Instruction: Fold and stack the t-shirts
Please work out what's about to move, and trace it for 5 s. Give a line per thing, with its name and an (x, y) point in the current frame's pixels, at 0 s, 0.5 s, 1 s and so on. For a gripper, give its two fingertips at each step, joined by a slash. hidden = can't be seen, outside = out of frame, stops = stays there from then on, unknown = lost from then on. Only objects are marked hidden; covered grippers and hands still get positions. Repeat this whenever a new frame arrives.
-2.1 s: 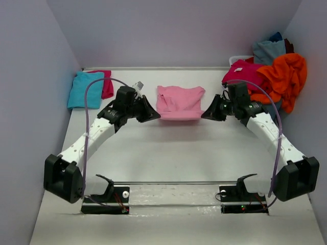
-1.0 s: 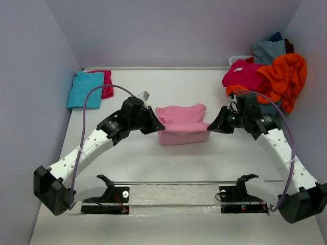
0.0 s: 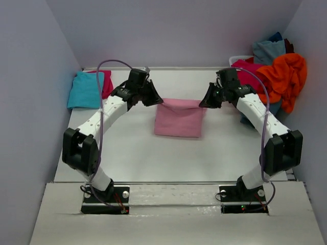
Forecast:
pink t-shirt: (180, 117) (179, 116) (179, 115) (180, 119) (181, 124) (181, 135) (180, 145) stops
robot's left gripper: (162, 101)/(162, 101) (165, 99)/(165, 99) (166, 94)/(166, 94) (161, 113)/(161, 113) (159, 139)/(159, 139) (159, 149)/(159, 149) (155, 152)/(159, 150) (167, 132)/(170, 131) (181, 109)/(183, 109) (171, 112)/(173, 111) (168, 116)/(169, 115)
robot's right gripper: (200, 105)/(200, 105) (197, 103)/(197, 103) (196, 101)/(196, 101) (199, 107)/(200, 108) (206, 137)/(206, 137) (210, 153)/(210, 153) (208, 154)/(217, 158) (201, 131)/(209, 136) (189, 111)/(194, 115) (188, 113)/(193, 116) (187, 114)/(192, 117)

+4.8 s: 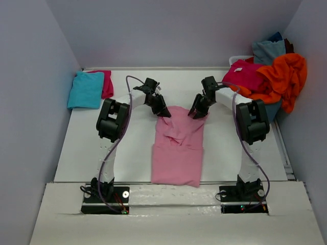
pink t-shirt: (179, 146) (178, 140) (177, 136) stops
robot's left gripper: (169, 116)/(170, 115) (169, 109)/(170, 108) (164, 105)/(165, 104) (160, 100)/(162, 98) (163, 114)/(167, 112) (162, 126)/(165, 124) (165, 126)/(170, 121) (165, 122)/(170, 118) (161, 122)/(167, 117) (162, 124)/(168, 119) (164, 125)/(169, 121)
robot's right gripper: (188, 115)/(193, 118) (184, 108)/(188, 111) (182, 103)/(187, 105) (184, 103)/(188, 106) (187, 105)/(192, 107) stops

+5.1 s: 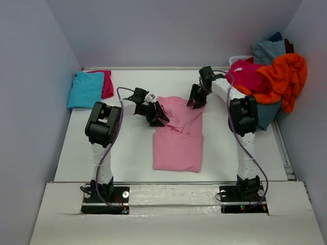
robot's left gripper: (164, 125)/(169, 121) (167, 123)/(168, 122) (166, 123)/(166, 123) (165, 122)/(165, 122) (163, 124)/(163, 124) (161, 132)/(165, 129) (162, 111)/(167, 108) (172, 119)/(176, 116) (173, 120)/(177, 117) (166, 113)/(170, 110) (163, 108)/(168, 105)

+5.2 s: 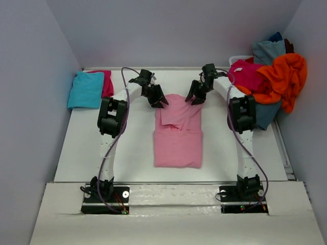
robot's left gripper: (163, 107)/(168, 104) (162, 106)/(167, 103) (160, 99)/(166, 95) (158, 101)/(164, 97) (151, 120)/(159, 115) (150, 157)/(156, 152) (153, 159)/(160, 154) (152, 164)/(159, 158) (157, 167)/(163, 161) stops
robot's right gripper: (186, 100)/(192, 104) (182, 94)/(188, 97) (185, 92)/(191, 95) (188, 98)/(195, 101) (196, 128)/(204, 132) (199, 148)/(207, 154) (198, 159)/(205, 166) (196, 160)/(202, 167) (194, 159)/(199, 167) stops

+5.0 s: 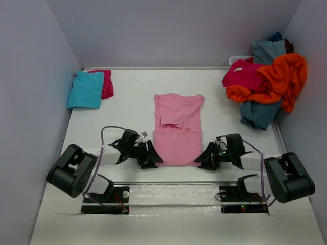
pink t-shirt: (178, 131) (178, 131) (178, 131) (178, 128) (179, 122) (180, 115) (180, 110) (179, 108) (178, 105) (181, 101) (183, 101)
robot's left gripper: (157, 166)/(163, 161) (159, 164)/(164, 159) (160, 163)/(160, 163) (157, 158)/(157, 158) (159, 149)/(159, 149) (167, 123)/(167, 123) (169, 109)/(169, 109) (166, 95)/(166, 95) (169, 91)/(169, 91) (172, 86)/(172, 86) (172, 90)/(178, 86)
robot's right gripper: (194, 161)/(198, 166) (194, 161)/(198, 166) (197, 165)/(197, 165) (198, 158)/(198, 158) (199, 148)/(199, 148) (198, 127)/(198, 127) (194, 103)/(194, 103) (190, 95)/(190, 95) (191, 93)/(191, 93) (196, 92)/(196, 92) (201, 98)/(202, 98)

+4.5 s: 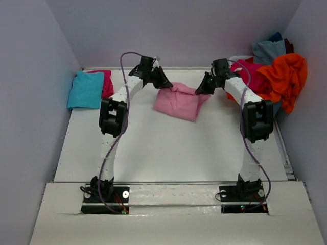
pink t-shirt: (181, 101) (183, 101) (184, 100) (184, 100) (184, 100) (184, 99) (184, 100) (182, 102) (174, 105) (170, 106) (170, 106)
robot's left gripper: (172, 86)/(172, 86) (172, 90)/(178, 86) (169, 95)/(175, 91) (171, 88)/(177, 84) (176, 97)/(182, 94) (178, 102)/(183, 98) (175, 103)/(181, 99) (173, 105)/(179, 102) (163, 110)/(168, 105) stops
robot's right gripper: (196, 92)/(196, 92) (201, 98)/(202, 98) (202, 94)/(209, 99) (201, 91)/(210, 99) (194, 100)/(196, 101) (189, 99)/(190, 100) (201, 86)/(203, 87) (202, 92)/(204, 94) (200, 103)/(203, 105) (190, 95)/(192, 96) (181, 101)/(183, 102)

